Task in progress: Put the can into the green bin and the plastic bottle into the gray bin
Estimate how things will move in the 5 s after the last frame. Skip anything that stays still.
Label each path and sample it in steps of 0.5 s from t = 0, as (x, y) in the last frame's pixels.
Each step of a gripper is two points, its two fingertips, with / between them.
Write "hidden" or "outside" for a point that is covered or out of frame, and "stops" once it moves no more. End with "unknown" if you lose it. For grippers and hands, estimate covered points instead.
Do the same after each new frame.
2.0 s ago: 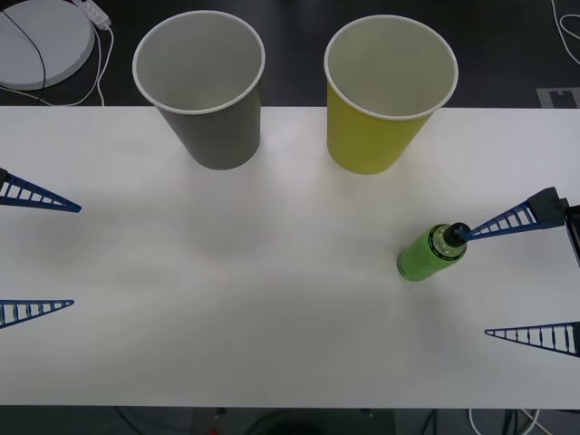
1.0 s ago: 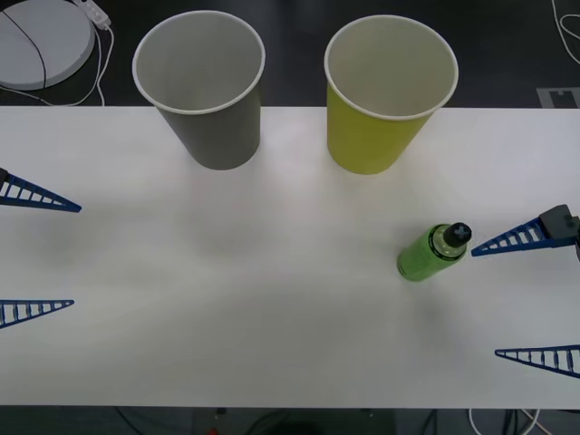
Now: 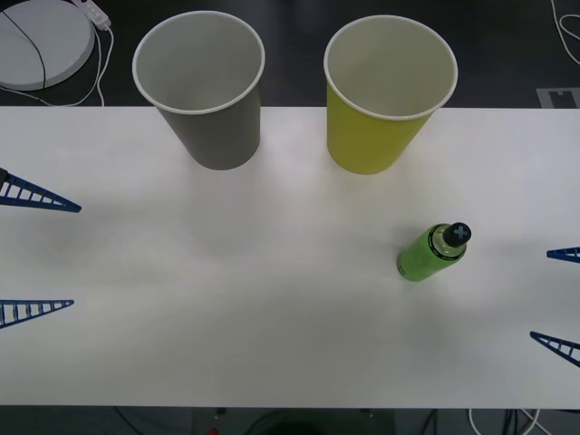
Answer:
robot's right gripper: (534, 333)/(548, 257) (555, 328)/outside (528, 330)/(552, 271) (504, 315)/(530, 259) (471, 307)/(496, 253) (448, 291)/(474, 238) (428, 276)/(454, 225) (413, 273)/(440, 223) (404, 273)/(431, 223) (411, 258)/(423, 237) (412, 256)/(419, 243)

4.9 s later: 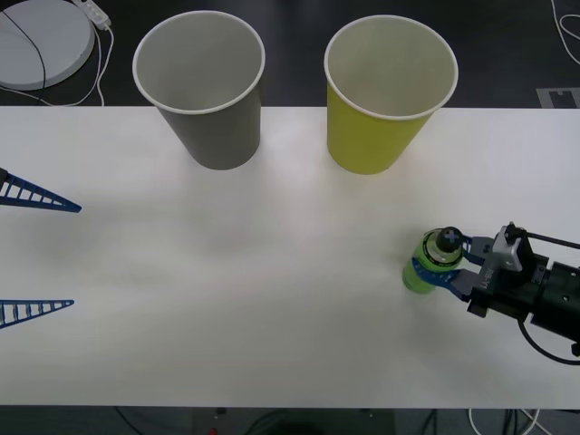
green plastic bottle: (432, 260) (433, 257) (438, 243) (436, 232) (420, 224) (408, 214) (397, 199) (387, 172) (376, 148) (354, 125) (326, 89)
robot's right gripper: (413, 256)/(419, 243) (412, 253)/(419, 240) (422, 240)/(429, 226) (413, 219)/(422, 206) (393, 214)/(402, 200) (379, 202)/(388, 187) (366, 188)/(375, 175) (353, 160)/(362, 145) (339, 141)/(348, 125) (321, 126)/(330, 111) (291, 84)/(301, 70)

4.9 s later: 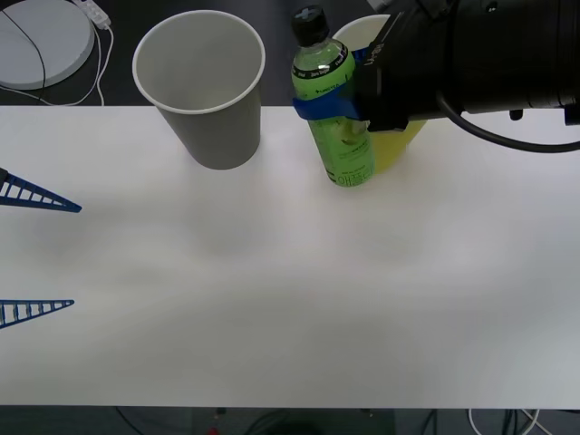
green plastic bottle: (333, 101) (310, 53) (295, 30) (270, 24) (244, 21) (219, 17) (204, 14) (189, 11) (179, 16) (180, 39) (201, 91)
robot's right gripper: (298, 97)/(308, 82) (273, 45)/(284, 32) (262, 22)/(274, 9) (235, 13)/(248, 1) (202, 17)/(216, 6) (181, 8)/outside outside outside outside (121, 11)/outside (114, 12)/outside

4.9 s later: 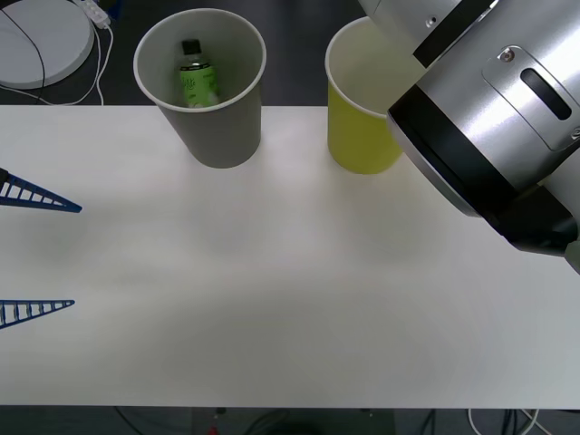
green plastic bottle: (199, 91) (209, 91) (218, 91) stops
robot's right gripper: (114, 12)/outside (121, 12)/outside (144, 22)/outside (173, 40)/outside (213, 81)/(248, 16) (262, 136)/(285, 62) (310, 180)/(327, 103) (364, 222)/(369, 143) (407, 264)/(404, 184) (428, 279)/(424, 200) (443, 286)/(438, 205)

